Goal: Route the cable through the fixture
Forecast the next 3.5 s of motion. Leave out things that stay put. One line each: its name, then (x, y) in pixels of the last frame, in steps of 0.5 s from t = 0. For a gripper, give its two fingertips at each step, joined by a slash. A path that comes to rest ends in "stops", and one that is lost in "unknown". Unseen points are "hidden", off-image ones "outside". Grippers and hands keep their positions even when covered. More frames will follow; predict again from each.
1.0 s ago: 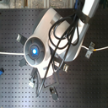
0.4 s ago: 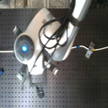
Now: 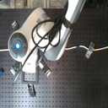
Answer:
white cable with colored bands: (54, 50) (54, 52) (53, 51) (52, 47) (51, 44) (51, 44) (50, 42) (50, 39)
robot's right gripper: (37, 51)/(37, 50) (40, 60)/(40, 59) (36, 61)/(36, 60) (30, 57)/(30, 56) (26, 50)/(26, 49) (25, 49)/(25, 48) (26, 51)/(26, 50) (26, 50)/(26, 49)

